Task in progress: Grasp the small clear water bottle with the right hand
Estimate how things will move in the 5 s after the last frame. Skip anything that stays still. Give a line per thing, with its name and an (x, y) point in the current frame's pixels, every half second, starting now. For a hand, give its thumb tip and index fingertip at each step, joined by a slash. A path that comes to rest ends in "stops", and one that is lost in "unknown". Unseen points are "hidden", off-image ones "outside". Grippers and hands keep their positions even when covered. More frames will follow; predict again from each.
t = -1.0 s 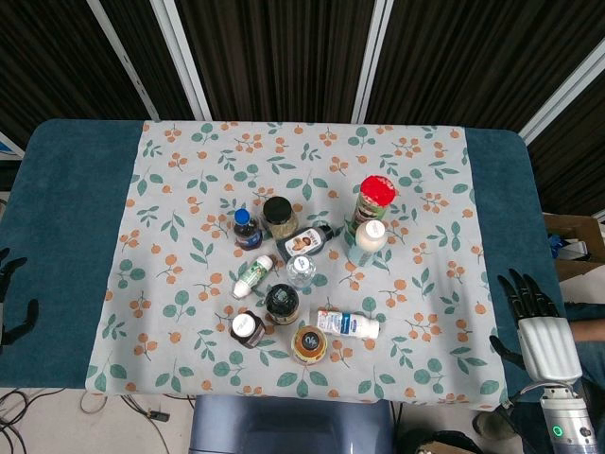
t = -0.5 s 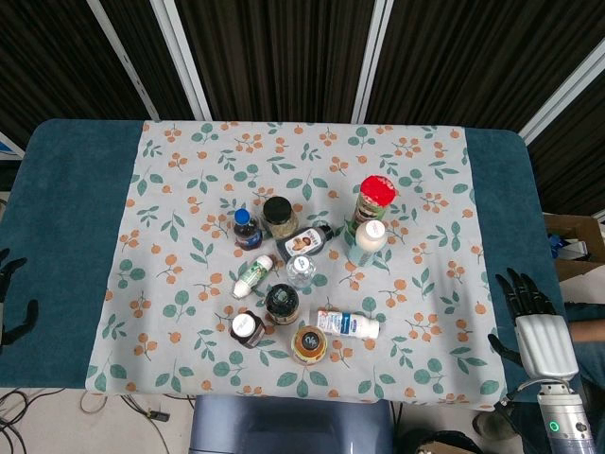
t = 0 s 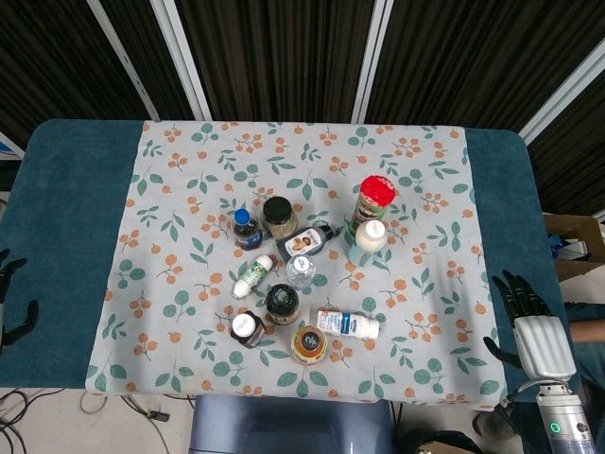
left robot hand: (34, 302)/(26, 260) (32, 301)/(24, 259) (30, 301)/(21, 259) (27, 300)/(17, 259) (27, 300)/(17, 259) (27, 301)/(16, 259) (27, 300)/(17, 260) (26, 300)/(16, 260) (25, 300)/(14, 261) stops
right robot hand: (485, 338)/(493, 277) (438, 342)/(439, 280) (385, 335)/(375, 273) (346, 323)/(334, 263) (327, 310)/(316, 251) (318, 295)/(310, 239) (309, 283)/(301, 240) (304, 285)/(297, 244) (297, 289)/(288, 248) (294, 288)/(288, 256) (298, 281)/(295, 256)

